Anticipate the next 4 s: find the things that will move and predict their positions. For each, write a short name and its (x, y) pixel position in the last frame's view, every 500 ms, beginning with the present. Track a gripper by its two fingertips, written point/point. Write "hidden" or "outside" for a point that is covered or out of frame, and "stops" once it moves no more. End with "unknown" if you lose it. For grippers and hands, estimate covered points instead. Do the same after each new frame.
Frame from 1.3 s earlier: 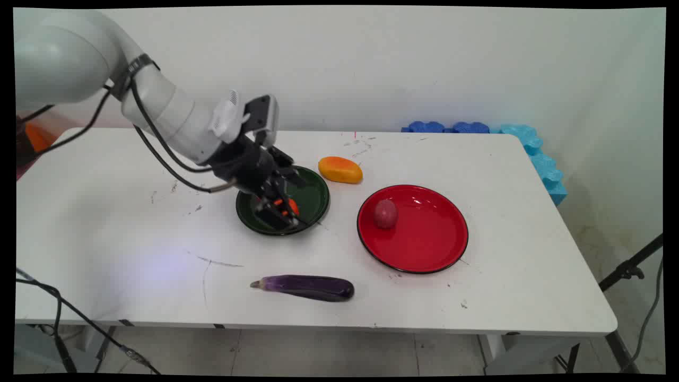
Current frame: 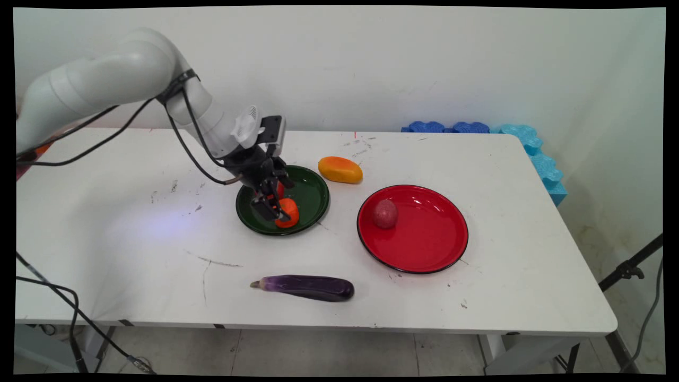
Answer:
small orange fruit: (286, 213) (286, 213) (287, 214) (295, 209) (308, 200) (321, 209) (325, 228) (323, 239) (320, 248)
black robot gripper: (287, 220)/(293, 185) (292, 223)/(298, 189) (298, 222)/(302, 200) (308, 215)/(311, 198) (321, 205)/(323, 188) (335, 212)/(336, 195) (340, 233)/(340, 213) (337, 246)/(337, 223) (334, 257)/(334, 231)

